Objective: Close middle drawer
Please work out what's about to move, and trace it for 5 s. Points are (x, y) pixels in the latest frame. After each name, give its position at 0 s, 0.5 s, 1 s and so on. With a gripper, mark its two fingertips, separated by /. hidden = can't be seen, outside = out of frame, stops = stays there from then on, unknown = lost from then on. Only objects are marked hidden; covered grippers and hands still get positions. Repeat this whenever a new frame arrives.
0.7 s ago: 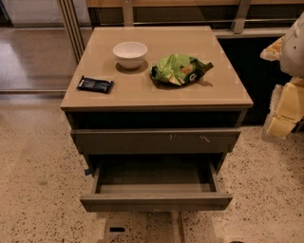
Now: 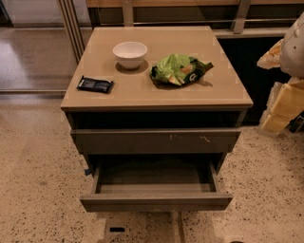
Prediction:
robot gripper: (258, 64)/(264, 131) (241, 106)/(246, 150) (224, 148)/(228, 168) (213, 176)/(215, 181) (209, 187)/(211, 192) (201, 204)/(204, 209) (195, 215)/(198, 220) (193, 219)/(195, 224) (192, 215)/(193, 220) (190, 210)/(191, 214) (189, 203)/(189, 207)

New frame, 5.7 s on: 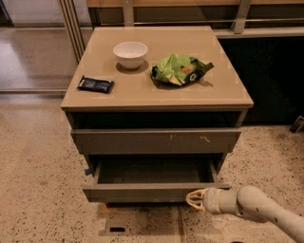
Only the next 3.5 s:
gray wooden drawer: (156, 178) (156, 176) (155, 170) (155, 166) stops
robot gripper: (187, 196)/(187, 200) (185, 192)/(186, 196) (184, 182)/(184, 186) (183, 177)/(183, 180) (182, 175)/(182, 178) (182, 179)/(182, 182) (183, 189)/(184, 192) (184, 195)/(185, 199)

